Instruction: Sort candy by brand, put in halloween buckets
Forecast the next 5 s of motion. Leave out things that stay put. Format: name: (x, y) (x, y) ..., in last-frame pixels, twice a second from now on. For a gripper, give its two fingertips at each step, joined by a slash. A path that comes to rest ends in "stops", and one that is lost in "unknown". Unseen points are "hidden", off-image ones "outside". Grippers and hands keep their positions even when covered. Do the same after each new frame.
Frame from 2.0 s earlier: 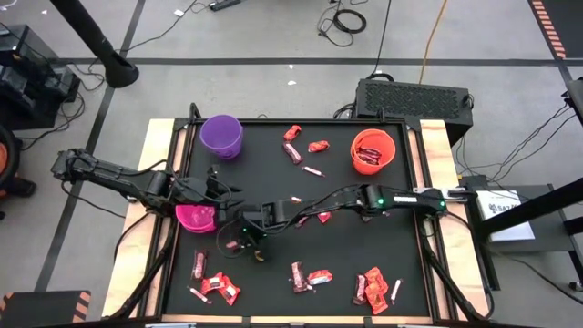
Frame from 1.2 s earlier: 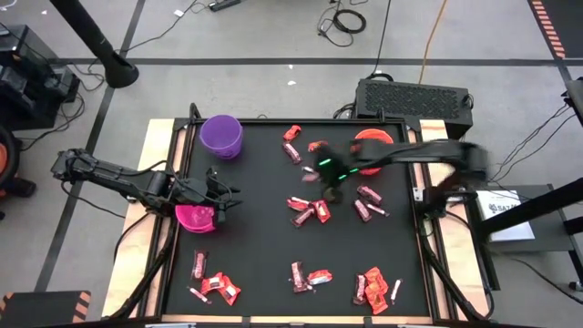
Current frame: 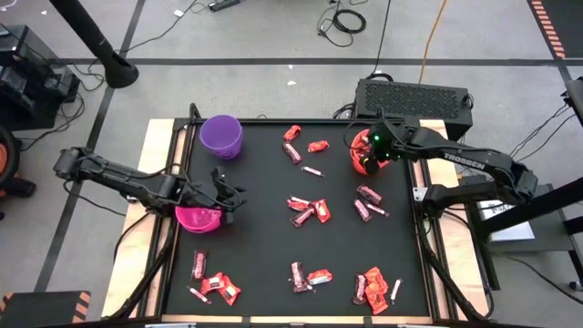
brown Hershey's candy bar: (366, 139) hidden hidden hidden (370, 158) stops
brown Hershey's candy bar: (362, 210) (362, 210) (362, 210) (362, 210) (362, 210) (362, 210) (362, 210) (362, 210) (351, 198) (350, 178) (360, 158)
left gripper: (246, 190)/(246, 201) (247, 191)/(248, 203) (247, 192)/(248, 204) (244, 189)/(244, 200) (236, 180)/(235, 191) (231, 172)/(229, 184) (230, 170)/(228, 182) (230, 170)/(228, 182) (231, 170)/(229, 182) (234, 172)/(233, 184) (239, 174)/(239, 186)
right gripper: (365, 145)/(371, 140) (366, 153)/(373, 145) (363, 166)/(369, 158) (359, 197)/(365, 189) (358, 211)/(367, 204) (356, 212)/(368, 206) (357, 213)/(367, 207) (358, 213)/(365, 209) (349, 202)/(355, 197) (348, 183)/(355, 178) (357, 162)/(364, 158)

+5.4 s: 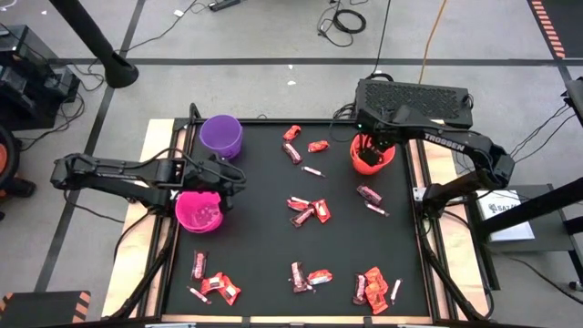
brown Hershey's candy bar: (367, 142) (369, 144) (370, 147) (372, 149) hidden (373, 152) (373, 152) (373, 152) (373, 152) hidden hidden
brown Hershey's candy bar: (302, 217) (302, 217) (302, 217) (302, 217) (302, 217) (302, 217) (304, 215) (311, 203) (319, 192) (336, 164) (365, 149)
right gripper: (363, 146)/(371, 142) (364, 148)/(372, 143) (364, 151)/(374, 144) (362, 153)/(372, 145) (345, 163)/(353, 153) (318, 206)/(318, 195) (309, 219)/(303, 210) (316, 207)/(311, 199) (324, 195)/(319, 188) (341, 167)/(337, 161) (364, 151)/(367, 146)

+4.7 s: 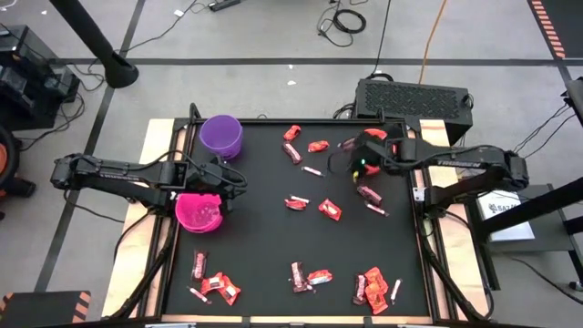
brown Hershey's candy bar: (348, 144) (376, 152) (377, 153) (379, 154) (380, 154) (380, 154) (380, 154) (380, 154) (380, 154) hidden hidden
brown Hershey's candy bar: (292, 152) (292, 152) (292, 152) (292, 152) (292, 152) (292, 152) (293, 153) (293, 154) hidden (362, 162) hidden
left gripper: (244, 179)/(246, 190) (244, 179)/(246, 190) (244, 179)/(246, 190) (245, 179)/(247, 190) (246, 179)/(249, 190) (248, 181)/(251, 192) (252, 183)/(254, 195) (257, 188)/(259, 200) (259, 193)/(261, 204) (260, 199)/(261, 210) (260, 199)/(261, 210)
right gripper: (353, 147)/(350, 140) (372, 154)/(379, 149) (371, 158)/(381, 151) (344, 154)/(352, 145) (304, 153)/(312, 145) (289, 156)/(297, 148) (289, 158)/(298, 151) (300, 158)/(306, 153) (341, 154)/(346, 149) (358, 163)/(365, 159) (353, 160)/(362, 152)

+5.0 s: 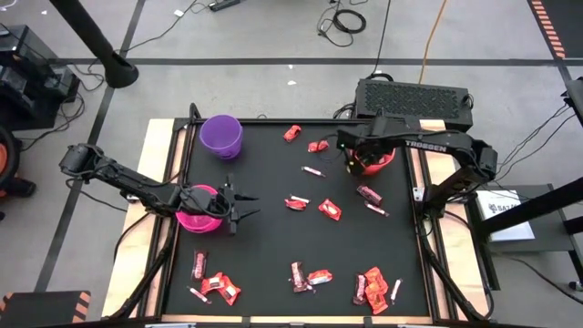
brown Hershey's candy bar: (298, 277) (298, 277) (298, 277) (298, 277) (297, 277) (295, 276) (295, 271) (296, 264) (296, 257) stops
right gripper: (353, 160)/(362, 152) (322, 189)/(328, 179) (319, 254)/(312, 243) (310, 269)/(301, 260) (302, 277)/(292, 271) (301, 275)/(292, 275) (300, 272)/(294, 270) (299, 268)/(297, 262) (298, 263)/(299, 254) (296, 269)/(298, 256) (295, 269)/(297, 255)

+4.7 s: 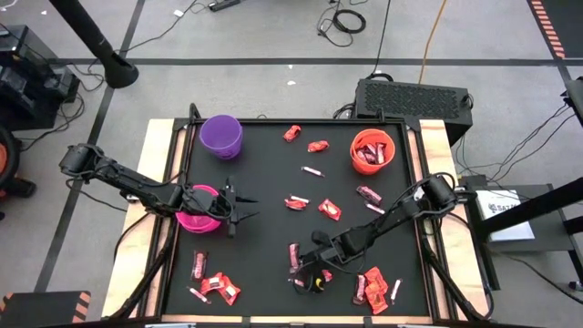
brown Hershey's candy bar: (294, 258) (292, 251) (291, 249) (291, 246) (294, 242) (298, 239) (311, 224) (347, 175) hidden hidden hidden
right gripper: (295, 271)/(298, 257) (294, 268)/(297, 254) (292, 263)/(297, 253) (291, 256)/(298, 250) (293, 251)/(300, 246) (296, 246)/(303, 242) (308, 230)/(315, 227) (346, 177)/(353, 175) (360, 163)/(367, 160) (360, 163)/(368, 159) (351, 174)/(359, 168)

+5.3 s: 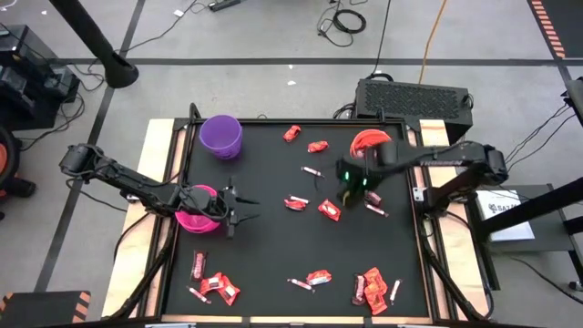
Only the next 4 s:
brown Hershey's candy bar: (360, 289) (360, 289) (360, 289) (360, 289) (357, 284) (350, 262) (344, 239) (342, 202) (362, 159)
right gripper: (345, 180)/(354, 173) (353, 237)/(362, 231) (358, 283)/(368, 280) (354, 288)/(366, 288) (353, 286)/(363, 286) (348, 265)/(356, 265) (342, 244)/(350, 243) (348, 181)/(355, 179) (358, 157)/(366, 154)

